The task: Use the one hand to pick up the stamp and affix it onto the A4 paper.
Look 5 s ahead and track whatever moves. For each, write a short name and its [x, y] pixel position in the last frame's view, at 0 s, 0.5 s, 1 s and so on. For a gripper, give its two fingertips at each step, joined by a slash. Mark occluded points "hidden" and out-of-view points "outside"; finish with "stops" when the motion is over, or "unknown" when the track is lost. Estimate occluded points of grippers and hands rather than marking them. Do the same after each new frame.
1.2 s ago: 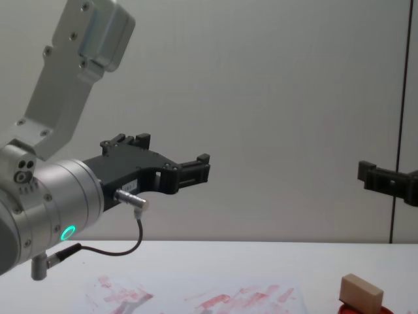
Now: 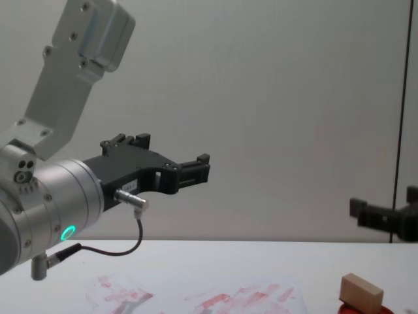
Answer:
wooden block stamp: [361, 295] [361, 295] [361, 294] [361, 294] [357, 287] [322, 267] [288, 279] [274, 295] [280, 280] [285, 265] [295, 256]
right gripper: [355, 207]/[412, 194] [344, 255]/[397, 238] [344, 278]/[385, 262] [347, 294]/[373, 282] [348, 280]/[363, 273] [314, 260]/[329, 252] [279, 272]/[294, 264] [264, 289]/[279, 280] [270, 272]/[285, 265] [276, 256]/[291, 249] [286, 247]/[301, 240]

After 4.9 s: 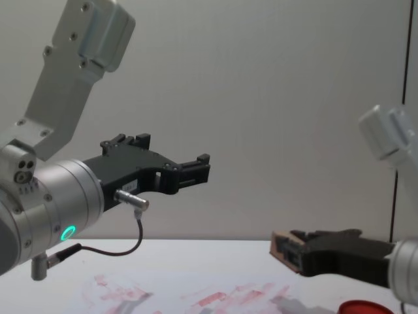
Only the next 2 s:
wooden block stamp: [289, 253] [320, 269] [350, 286] [361, 295] [363, 298]
right gripper: [280, 243]/[295, 237] [311, 261]/[326, 254] [343, 279]/[357, 271] [347, 277]/[372, 267] [338, 264]/[380, 251]

